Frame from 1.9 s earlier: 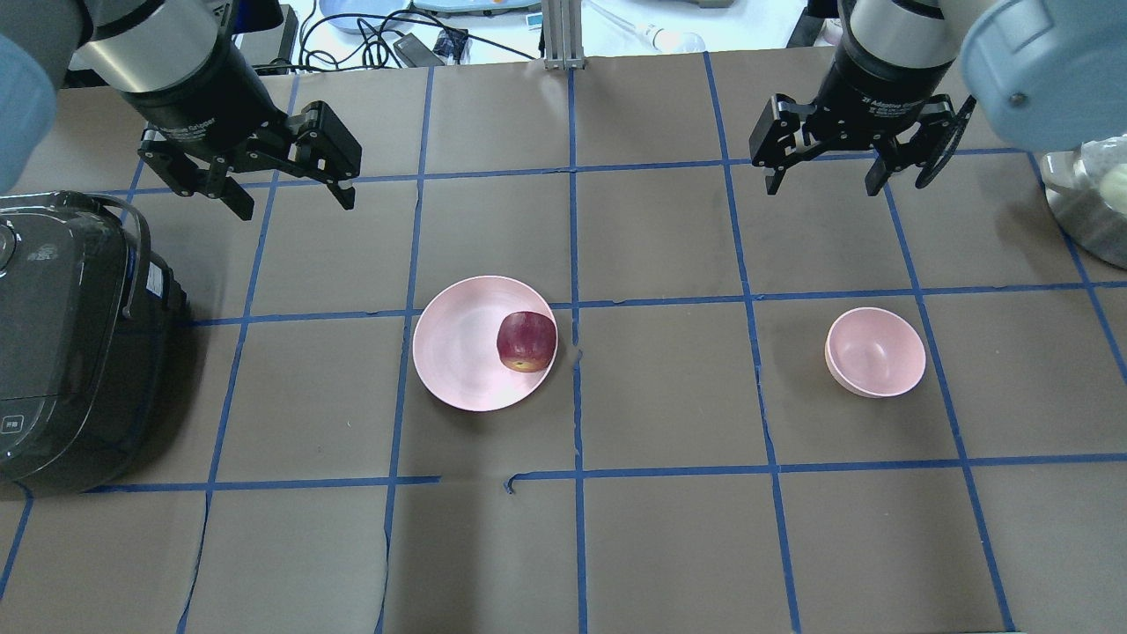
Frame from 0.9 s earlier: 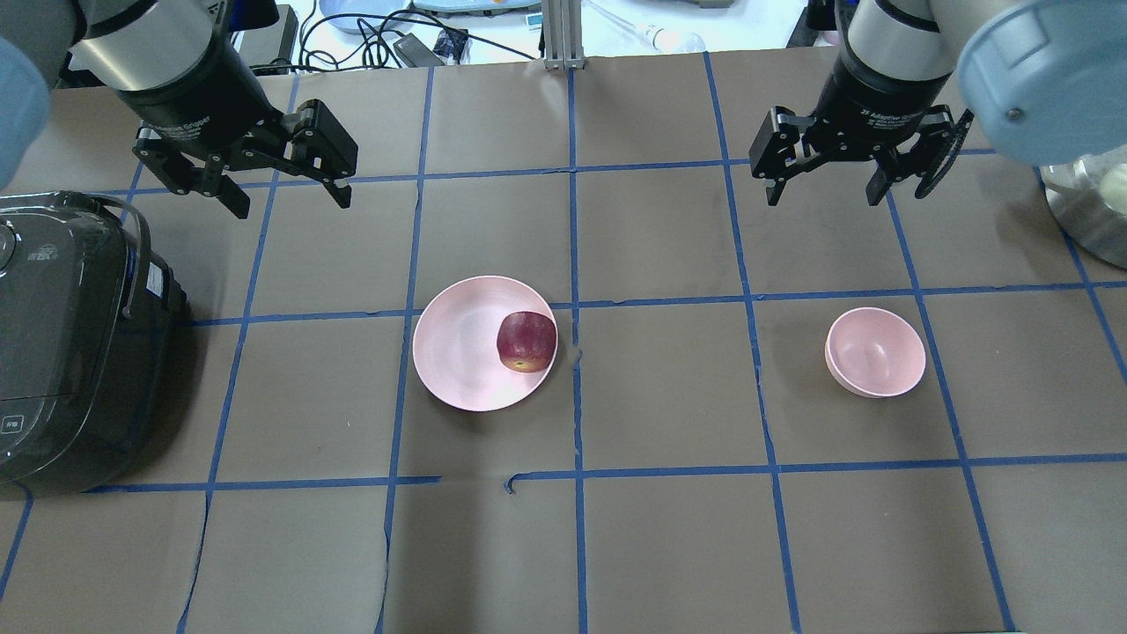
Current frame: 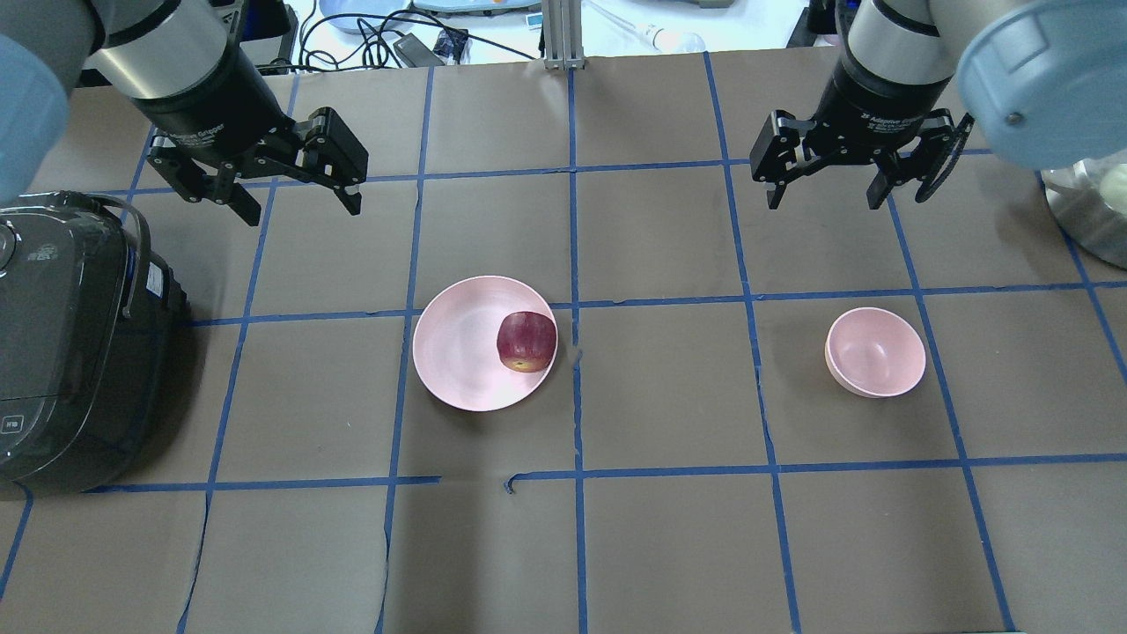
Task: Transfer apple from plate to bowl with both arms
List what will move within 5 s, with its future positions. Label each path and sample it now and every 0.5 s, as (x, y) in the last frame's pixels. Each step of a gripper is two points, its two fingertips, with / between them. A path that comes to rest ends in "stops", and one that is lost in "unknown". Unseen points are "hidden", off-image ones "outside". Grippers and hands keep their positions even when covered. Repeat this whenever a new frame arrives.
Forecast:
red apple: (527, 342) (527, 342) (527, 342) (527, 342) (527, 342) (529, 334) (536, 288) (544, 256) (554, 247) (583, 262) (614, 280)
small pink bowl: (875, 352) (875, 352) (875, 352) (875, 352) (875, 352) (875, 352) (875, 352) (875, 352) (871, 351) (809, 347) (741, 343)
robot's left gripper: (264, 216)/(357, 205) (274, 218)/(364, 208) (377, 255)/(454, 244) (465, 300)/(533, 288) (497, 331)/(560, 322) (504, 332)/(558, 326) (507, 287)/(563, 275) (516, 257)/(570, 235) (522, 249)/(575, 223) (562, 275)/(606, 235) (605, 303)/(645, 257)
robot's right gripper: (775, 201)/(867, 202) (776, 208)/(868, 210) (778, 209)/(869, 211) (781, 209)/(872, 212) (837, 208)/(927, 212) (892, 259)/(975, 265) (884, 316)/(958, 322) (877, 353)/(946, 365) (884, 368)/(920, 375) (886, 347)/(889, 348) (780, 342)/(783, 344)

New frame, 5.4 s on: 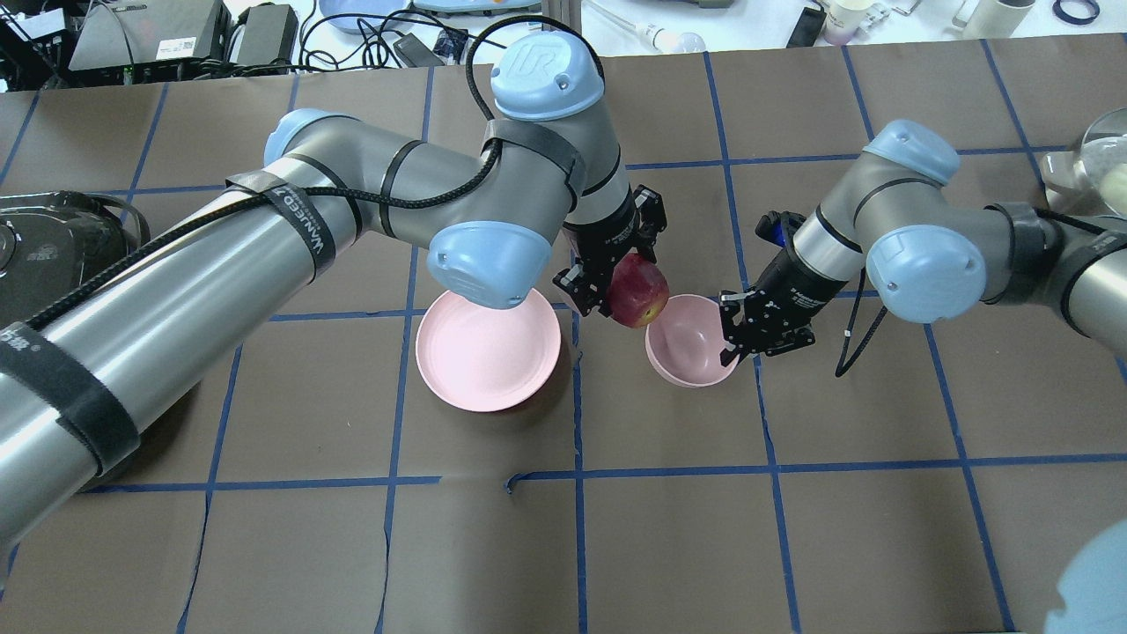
red apple: (636, 292) (637, 292) (641, 299) (655, 325) (666, 347) stops
small pink bowl: (692, 340) (673, 350) (660, 357) stops
robot's left gripper: (607, 307)/(647, 261) (609, 308)/(648, 262) (611, 310)/(649, 264) (624, 336)/(660, 291) (642, 363)/(677, 320) (643, 365)/(678, 323) (633, 342)/(678, 293) (567, 276)/(629, 230) (442, 256)/(531, 226) (325, 215)/(417, 201) (280, 196)/(373, 185)
robot's right gripper: (724, 361)/(727, 362) (693, 374)/(698, 376) (709, 344)/(750, 355) (767, 273)/(836, 296) (808, 214)/(884, 238) (828, 192)/(909, 213) (832, 180)/(919, 198) (818, 196)/(910, 200) (814, 193)/(907, 196) (817, 186)/(912, 190) (817, 186)/(913, 189)

